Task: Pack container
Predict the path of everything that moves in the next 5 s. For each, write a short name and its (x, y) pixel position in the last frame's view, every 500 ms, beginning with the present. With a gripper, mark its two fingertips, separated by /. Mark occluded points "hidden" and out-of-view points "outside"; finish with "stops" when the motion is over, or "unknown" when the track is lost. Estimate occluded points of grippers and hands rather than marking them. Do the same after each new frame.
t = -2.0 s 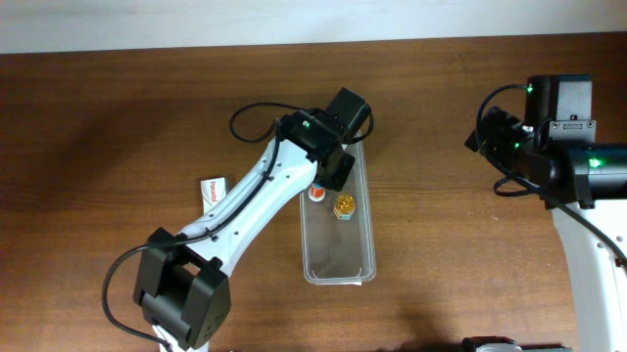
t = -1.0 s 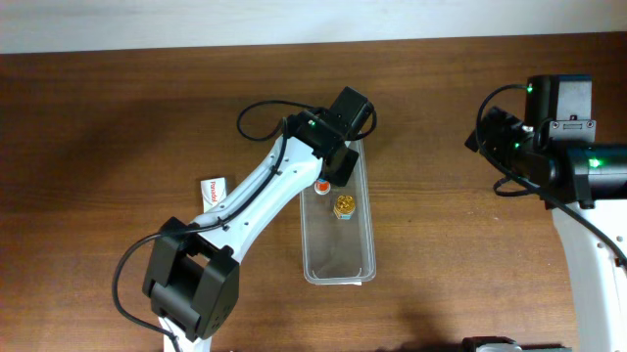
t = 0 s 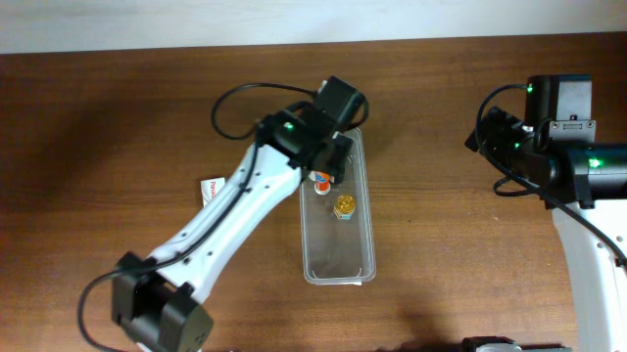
white Panadol box: (216, 207) (216, 207) (216, 207) (217, 209) (219, 212) (261, 214) (317, 218) (323, 230) (330, 241) (335, 248) (336, 247)
robot's left gripper: (299, 139)/(332, 152) (192, 160)/(236, 159) (200, 204)/(237, 198) (203, 213)/(230, 208) (211, 223)/(228, 219) (253, 212)/(272, 211) (316, 217)/(335, 218) (331, 241)/(349, 243) (327, 247)/(345, 247) (322, 248)/(349, 246) (310, 224)/(341, 223)

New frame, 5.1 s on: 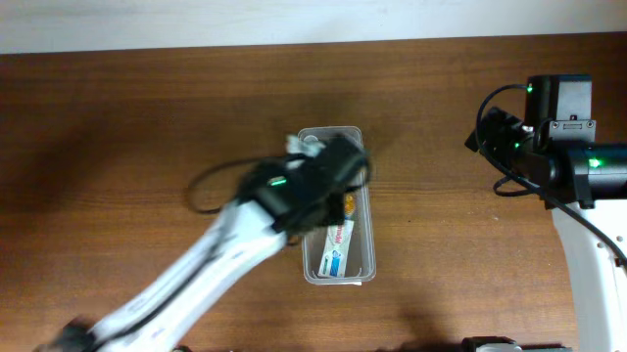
robot's left gripper: (296, 208)/(331, 206) (102, 196)/(165, 164) (91, 200)/(154, 167) (91, 200)/(154, 167) (93, 200)/(155, 167) (92, 200)/(155, 167) (93, 200)/(155, 168) (92, 200)/(155, 167) (83, 205)/(144, 169) (91, 246)/(139, 209) (141, 249)/(194, 238)
robot's right gripper: (481, 131)/(529, 161) (481, 131)/(529, 161) (481, 131)/(529, 161) (485, 144)/(536, 173) (507, 193)/(559, 219) (479, 235)/(525, 256) (474, 240)/(519, 260) stops

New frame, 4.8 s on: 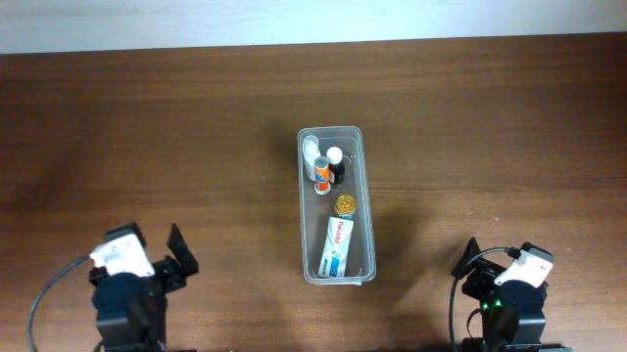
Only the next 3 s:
robot's left gripper: (123, 247)/(176, 229) (147, 252)/(199, 242) (157, 253)/(208, 246) stops

